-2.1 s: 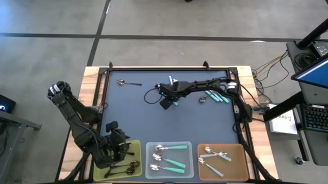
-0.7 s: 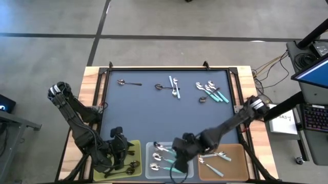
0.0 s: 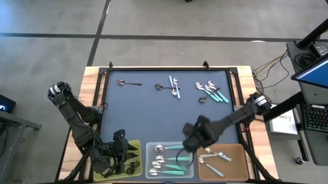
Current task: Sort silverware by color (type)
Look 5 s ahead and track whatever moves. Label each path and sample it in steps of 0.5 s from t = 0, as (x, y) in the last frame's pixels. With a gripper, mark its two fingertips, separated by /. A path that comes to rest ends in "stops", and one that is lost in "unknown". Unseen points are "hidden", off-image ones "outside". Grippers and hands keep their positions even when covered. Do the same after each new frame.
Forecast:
black spoon: (209, 95) (209, 95) (209, 95) (209, 95) (209, 95) (205, 92) (185, 80) (165, 83) (156, 84) (153, 85) (153, 87)
robot's left gripper: (138, 150)/(138, 155) (142, 133)/(144, 137) (148, 114)/(151, 117) (149, 111)/(152, 114) (145, 107)/(148, 110) (143, 105)/(146, 108) (143, 102)/(147, 105) (149, 96)/(152, 98) (152, 91)/(155, 94) (153, 89)/(157, 91) (154, 87)/(156, 89)
robot's right gripper: (191, 135)/(193, 132) (201, 107)/(202, 104) (208, 102)/(208, 99) (207, 98)/(207, 95) (208, 97)/(207, 94) (209, 96)/(209, 96) (184, 87)/(184, 87) (162, 78)/(162, 78) (154, 83)/(154, 83) (152, 84)/(152, 84) (152, 86)/(152, 86)

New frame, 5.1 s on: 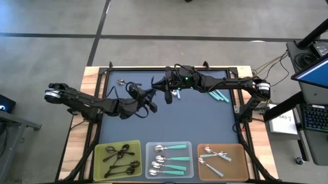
black spoon: (153, 87) (152, 88) (151, 109) (136, 141) (123, 159) (122, 164) stops
robot's left gripper: (155, 88)/(156, 88) (156, 89)/(156, 89) (154, 106)/(154, 106) (130, 152)/(130, 152) (115, 164)/(115, 164) (128, 157)/(129, 160) (148, 115)/(150, 118) (163, 89)/(166, 90) (175, 84)/(177, 86) (171, 81)/(173, 82) (171, 81)/(174, 83)
robot's right gripper: (152, 86)/(152, 86) (152, 88)/(153, 86) (171, 92)/(171, 88) (177, 93)/(178, 90) (176, 94)/(176, 91) (176, 94)/(176, 91) (178, 92)/(178, 90) (194, 85)/(195, 83) (196, 82)/(197, 80) stops

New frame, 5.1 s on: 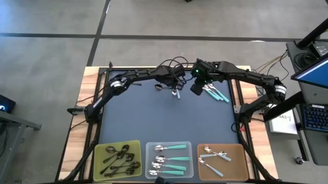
blue-handled spoon: (172, 86) (172, 86) (172, 86) hidden hidden (160, 109) (159, 109) (159, 108) (162, 103) (169, 93) (168, 86)
robot's left gripper: (170, 82)/(173, 83) (171, 85)/(174, 86) (171, 92)/(174, 93) (168, 99)/(170, 100) (160, 108)/(162, 110) (151, 115)/(153, 117) (162, 108)/(164, 110) (157, 107)/(159, 109) (161, 107)/(162, 107) (170, 94)/(170, 94) (170, 86)/(170, 86)
robot's right gripper: (197, 82)/(198, 80) (197, 82)/(198, 80) (198, 82)/(199, 80) (198, 83)/(199, 81) (198, 83)/(199, 81) (200, 84)/(200, 82) (200, 84)/(201, 82) (201, 85)/(202, 83) (201, 86)/(201, 84) (186, 83)/(187, 82) (172, 77)/(174, 76)

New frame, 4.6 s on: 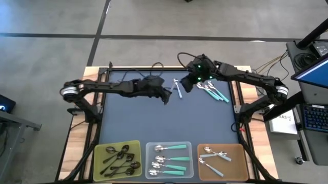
blue-handled spoon: (170, 91) (169, 86) (170, 83) (176, 85) (188, 94) (200, 104) (212, 125) (224, 152) (222, 158) stops
robot's left gripper: (171, 92)/(171, 92) (170, 85)/(170, 85) (172, 82)/(172, 82) (174, 81)/(174, 81) (174, 81)/(175, 81) (171, 81)/(172, 82) (164, 69)/(165, 69) (158, 56)/(159, 57) (156, 56)/(157, 57) (154, 65)/(154, 67) (155, 59)/(155, 60)
robot's right gripper: (180, 82)/(182, 80) (172, 77)/(174, 76) (172, 76)/(175, 74) (172, 73)/(174, 71) (173, 72)/(174, 71) (185, 84)/(185, 84) (209, 126)/(210, 125) (217, 154)/(218, 153) (212, 151)/(214, 147) (198, 114)/(201, 111) (205, 97)/(209, 95)

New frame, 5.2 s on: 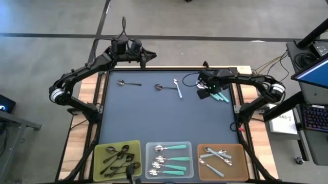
green-handled spoon: (208, 91) (208, 91) (207, 92) (192, 73) (176, 56) (172, 55) (170, 56) (170, 56) (169, 57) (168, 66) (166, 91)
robot's left gripper: (156, 54)/(156, 55) (154, 47)/(155, 48) (154, 46)/(154, 47) (158, 61)/(159, 62) (171, 63)/(171, 65) (171, 57)/(171, 58) (170, 54)/(171, 55) (171, 55)/(171, 56) (171, 57)/(171, 57) (170, 67)/(170, 67) (166, 92)/(166, 93)
robot's right gripper: (207, 95)/(212, 93) (208, 96)/(212, 94) (210, 100)/(212, 99) (193, 81)/(194, 81) (176, 62)/(177, 61) (173, 62)/(174, 61) (172, 61)/(173, 60) (170, 62)/(171, 61) (170, 63)/(172, 61) (180, 71)/(184, 68) (196, 76)/(200, 74)

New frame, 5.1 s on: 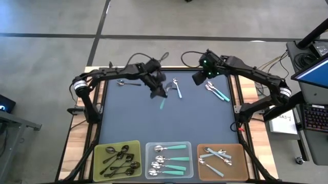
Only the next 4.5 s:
green-handled spoon: (166, 96) (167, 114) (164, 141) (167, 155) (171, 162) (173, 159) stops
green-handled spoon: (218, 91) (218, 91) (218, 91) (218, 91) (218, 91) (218, 91) (218, 91) (217, 91) (208, 88) (199, 90)
robot's left gripper: (167, 96)/(167, 97) (168, 114)/(168, 115) (166, 139)/(166, 140) (166, 147)/(167, 149) (169, 153)/(169, 157) (175, 138)/(176, 142) (176, 132)/(177, 136) (177, 127)/(177, 131) (179, 125)/(180, 129) (185, 109)/(186, 113)
robot's right gripper: (198, 76)/(202, 74) (200, 89)/(204, 86) (210, 101)/(214, 97) (214, 101)/(218, 98) (218, 98)/(222, 95) (219, 91)/(224, 89) (216, 94)/(220, 92) (217, 93)/(218, 92) (206, 86)/(207, 85) (195, 92)/(195, 92)

